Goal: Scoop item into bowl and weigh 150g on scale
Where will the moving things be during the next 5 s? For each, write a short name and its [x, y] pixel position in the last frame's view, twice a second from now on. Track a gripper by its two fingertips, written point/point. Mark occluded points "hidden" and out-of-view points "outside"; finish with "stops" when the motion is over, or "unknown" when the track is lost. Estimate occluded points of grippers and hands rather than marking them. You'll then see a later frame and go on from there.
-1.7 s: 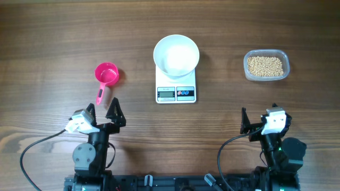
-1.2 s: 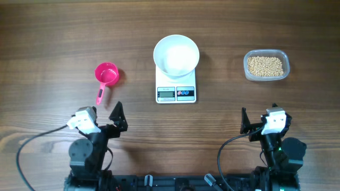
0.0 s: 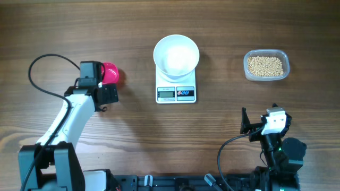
pink measuring scoop: [106, 78] [106, 78] [106, 78] [106, 78] [109, 76] [127, 71] [142, 71] [143, 76] [143, 80] stops
left gripper: [96, 90]/[112, 90] [96, 89]/[110, 89] [96, 88]/[108, 89] [98, 89]/[108, 89] [106, 88]/[111, 88] [129, 86]/[134, 84] [146, 86]/[150, 83] [146, 88]/[150, 85] [146, 90]/[150, 87] stops
right gripper: [244, 108]/[274, 103] [244, 108]/[274, 103] [244, 108]/[274, 103] [244, 108]/[274, 103] [242, 108]/[272, 104] [235, 111]/[261, 104] [221, 114]/[237, 111] [197, 112]/[211, 106] [156, 97]/[159, 92] [150, 91]/[152, 87] [150, 91]/[152, 87]

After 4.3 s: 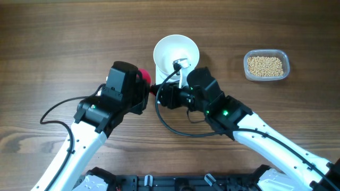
pink measuring scoop: [142, 81] [142, 82] [142, 82] [158, 81] [197, 76] [235, 68] [253, 56] [250, 54] [249, 53] stops
left gripper: [145, 91]/[149, 87] [145, 91]/[149, 87] [145, 92]/[149, 86] [137, 91]/[146, 85] [119, 86]/[139, 83] [146, 90]/[158, 90] [177, 92]/[180, 93] [182, 91]/[185, 93] [184, 91]/[187, 93] stops
right gripper: [150, 91]/[152, 87] [150, 91]/[152, 87] [150, 91]/[151, 87] [165, 90]/[167, 87] [205, 90]/[207, 86] [239, 83]/[242, 80] [254, 67]/[258, 64] [252, 62]/[256, 60] [251, 60]/[255, 58] stops

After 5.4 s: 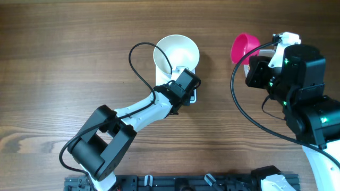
pink measuring scoop: [248, 52] [248, 53] [248, 53] [248, 54] [247, 54] [247, 55] [245, 58] [240, 82] [232, 95] [248, 81] [282, 45]
left gripper: [185, 92]/[188, 93] [185, 92]/[188, 93] [186, 92]/[188, 93] [186, 92]/[189, 93] [186, 92]/[189, 93] [186, 92]/[189, 93] [166, 90]/[165, 109] [165, 86]/[165, 108] stops
right gripper: [250, 59]/[254, 57] [250, 60]/[253, 58] [250, 60]/[253, 58] [250, 61]/[253, 58] [250, 61]/[253, 59] [250, 62]/[253, 59] [249, 64]/[252, 62] [243, 86]/[246, 83] [236, 99]/[238, 95] [252, 83]/[254, 80] [273, 41]/[276, 39]

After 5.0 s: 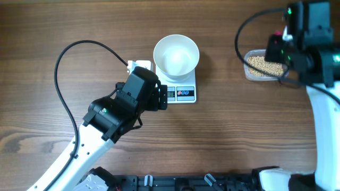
pink measuring scoop: [282, 45] [287, 47] [281, 41] [277, 41] [277, 43] [280, 50] [283, 59] [277, 62] [268, 64] stops
left gripper: [165, 86]/[165, 108] [165, 86]/[165, 108] [167, 87]/[166, 108] [162, 89]/[169, 103] [151, 88]/[164, 97] [147, 87]/[160, 95] stops
right gripper: [273, 41]/[276, 39] [279, 41]/[283, 39] [276, 35]/[280, 33] [274, 35]/[277, 32] [274, 37]/[277, 35] [275, 45]/[278, 43] [275, 55]/[279, 52] [268, 59]/[271, 57] [259, 61]/[262, 59] [260, 60]/[260, 57] [263, 59]/[262, 56]

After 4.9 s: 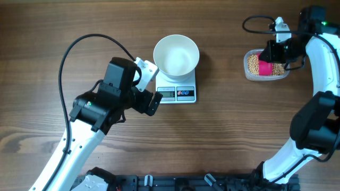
pink measuring scoop: [265, 65] [269, 64] [269, 63] [269, 63] [270, 63] [273, 62] [275, 59] [265, 54] [241, 43] [203, 31] [183, 27]
right gripper: [260, 59]/[259, 56] [272, 60]/[271, 57] [274, 60]/[274, 57] [274, 60]/[274, 57] [277, 61]/[276, 58] [284, 61]/[283, 58] [289, 60]/[289, 56] [282, 56]/[282, 53] [261, 45]/[261, 42] [223, 26]/[222, 22] [201, 17]/[200, 13]

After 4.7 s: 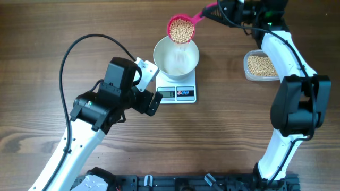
pink measuring scoop: [184, 27] [182, 28] [180, 29] [180, 27] [180, 25] [181, 28] [194, 32] [225, 39] [257, 46] [275, 53] [272, 59]
right gripper: [203, 15]/[202, 12] [200, 18]/[198, 14] [197, 20]/[195, 16] [196, 21]/[195, 17] [195, 22]/[195, 17] [197, 21]/[197, 16] [210, 23]/[209, 19] [237, 31]/[236, 27] [265, 40]/[264, 36] [277, 47]/[277, 44] [267, 53]/[269, 50]

